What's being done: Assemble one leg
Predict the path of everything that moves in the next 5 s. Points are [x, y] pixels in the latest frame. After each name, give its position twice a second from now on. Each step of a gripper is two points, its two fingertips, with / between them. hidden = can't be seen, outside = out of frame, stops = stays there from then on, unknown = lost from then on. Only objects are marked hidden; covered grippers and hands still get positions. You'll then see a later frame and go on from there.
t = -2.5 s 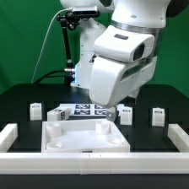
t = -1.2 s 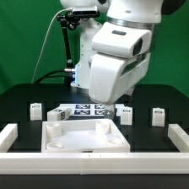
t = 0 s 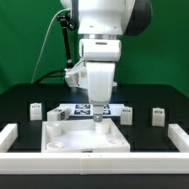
white square tabletop: [83, 138] [83, 138] [83, 138] [83, 138] [83, 138] [83, 138] [86, 137] [112, 137] [130, 138] [137, 139] [141, 139]
gripper: [97, 121]/[96, 112] [96, 122]/[94, 113] [88, 125]/[82, 116] [81, 131]/[77, 121] [83, 134]/[79, 125] [81, 130]/[80, 128] [81, 130]/[80, 129] [110, 129]/[110, 128] [127, 129]/[126, 128] [133, 131]/[133, 130] [137, 131]/[136, 130]

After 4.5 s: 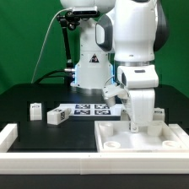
gripper: [133, 131]/[133, 130] [137, 131]/[136, 130] [139, 136]/[134, 126] [139, 137]/[133, 126] [145, 116]/[142, 108] [141, 117]/[144, 109] [143, 112]/[165, 107] [150, 114]/[176, 111] [150, 113]/[177, 112] [147, 111]/[173, 111] [147, 111]/[172, 111]

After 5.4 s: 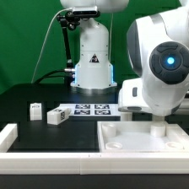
white table leg with tags: [158, 117] [158, 117] [158, 117] [159, 104] [160, 91] [160, 92] [164, 93] [167, 94] [171, 100] [175, 109] [177, 117]
gripper: [145, 114]/[171, 115] [147, 116]/[170, 116] [153, 116]/[164, 116] [151, 109]/[162, 109] [155, 88]/[167, 88] [155, 93]/[168, 92] [153, 81]/[166, 79] [158, 91]/[172, 89] [164, 91]/[179, 89] [169, 104]/[184, 102] [168, 115]/[183, 113]

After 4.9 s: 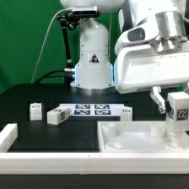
white table leg with tags: [178, 115] [175, 125] [175, 127] [174, 128] stops
gripper: [169, 114]/[184, 112] [166, 122]/[180, 120] [166, 124]/[181, 122] [157, 126]/outside [157, 116]/outside [159, 116]/outside [160, 121]/outside [168, 120]/[183, 117] [166, 121]/[183, 119] [165, 120]/[181, 122] [167, 118]/[179, 122]

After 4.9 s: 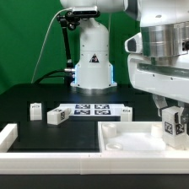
gripper: [167, 118]/[179, 122] [159, 117]/outside [156, 120]/outside [160, 123]/outside [168, 122]/[184, 119] [167, 122]/[184, 121] [165, 121]/[179, 124] [166, 120]/[177, 124] [158, 119]/outside [157, 120]/outside [159, 123]/[187, 121]

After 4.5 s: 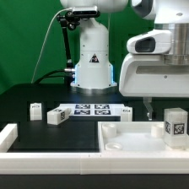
gripper: [157, 120]/outside [159, 123]/[187, 121] [167, 123]/[184, 123] [168, 122]/[182, 125] [170, 121]/[178, 126] [166, 120]/[182, 127] [158, 119]/outside [159, 121]/outside [166, 122]/[187, 121] [169, 121]/[185, 122] [171, 120]/[183, 124]

